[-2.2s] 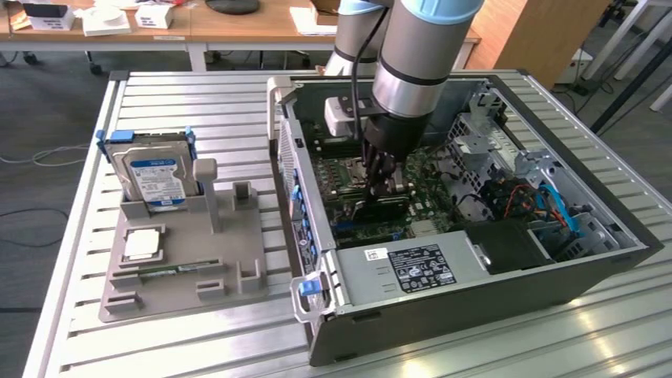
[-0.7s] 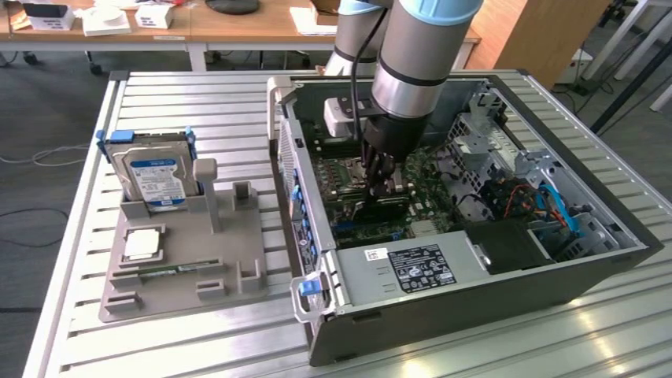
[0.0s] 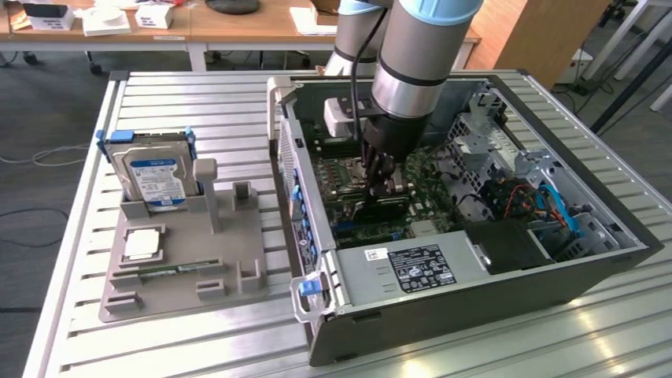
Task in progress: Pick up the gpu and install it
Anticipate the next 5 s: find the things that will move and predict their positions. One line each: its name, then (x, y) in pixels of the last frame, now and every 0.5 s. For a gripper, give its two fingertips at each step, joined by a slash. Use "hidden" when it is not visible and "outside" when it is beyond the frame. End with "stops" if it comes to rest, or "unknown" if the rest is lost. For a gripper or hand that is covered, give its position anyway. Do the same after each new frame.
black robot gripper: (371, 202)/(370, 197) (371, 199)/(370, 195) (372, 195)/(371, 191) (374, 190)/(373, 186) (375, 185)/(374, 181) (377, 181)/(376, 176) (379, 175)/(378, 171) stops

